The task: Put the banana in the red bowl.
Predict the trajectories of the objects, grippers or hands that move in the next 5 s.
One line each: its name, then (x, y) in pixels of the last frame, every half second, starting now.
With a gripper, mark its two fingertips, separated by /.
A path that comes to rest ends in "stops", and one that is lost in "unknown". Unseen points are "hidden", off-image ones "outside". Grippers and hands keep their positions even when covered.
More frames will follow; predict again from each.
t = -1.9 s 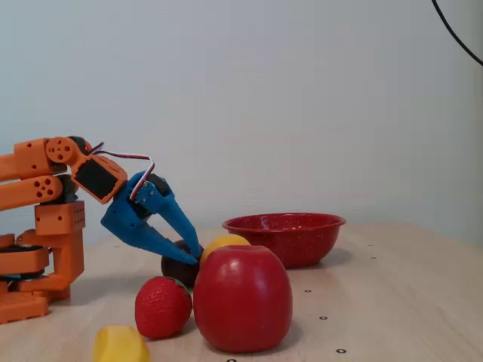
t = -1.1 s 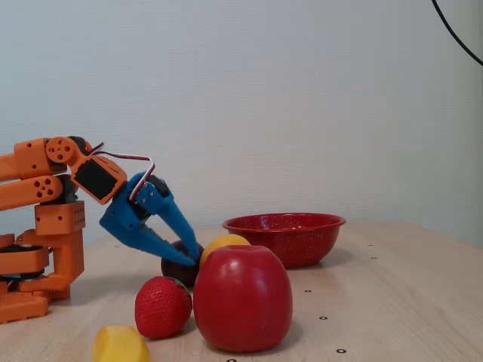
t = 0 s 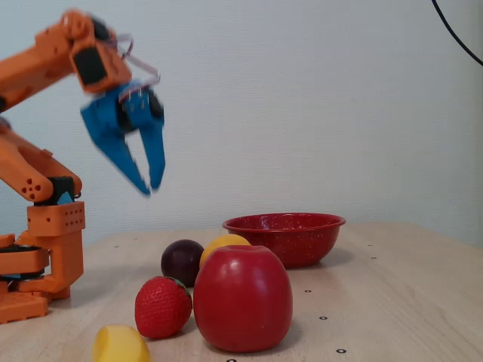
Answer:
blue robot gripper: (148, 195)/(155, 189) (142, 140)/(150, 132) (98, 201)/(110, 196) (52, 266)/(107, 261) (20, 315)/(136, 300) (11, 336)/(174, 296) (2, 358)/(213, 293) (7, 360)/(230, 306) (17, 360)/(242, 323) (17, 360)/(220, 355) (17, 360)/(195, 360)

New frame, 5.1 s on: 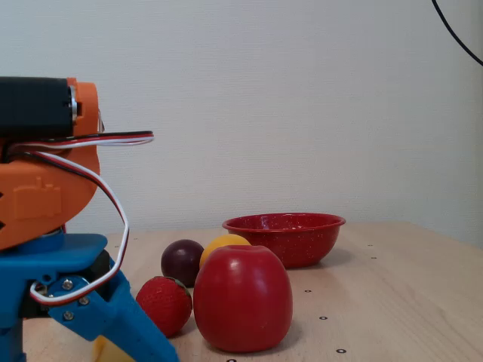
yellow banana: (122, 356) (82, 360) (74, 360) (121, 220) (217, 133) (248, 129) (239, 149) (249, 171) (260, 193) (268, 211) (268, 211)
blue robot gripper: (17, 360)/(190, 360) (27, 360)/(125, 360) (32, 360)/(121, 360) (120, 253)/(198, 242) (216, 167)/(272, 152) (246, 147)/(281, 132) (241, 160)/(267, 145) (250, 159)/(268, 147) (260, 157)/(270, 148) (261, 165)/(264, 158) (228, 206)/(231, 199)

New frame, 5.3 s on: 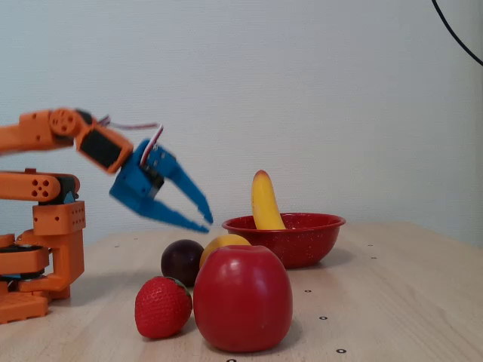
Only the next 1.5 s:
blue robot gripper: (208, 232)/(211, 223) (204, 243)/(207, 235) (200, 254)/(203, 246) (196, 262)/(199, 256)

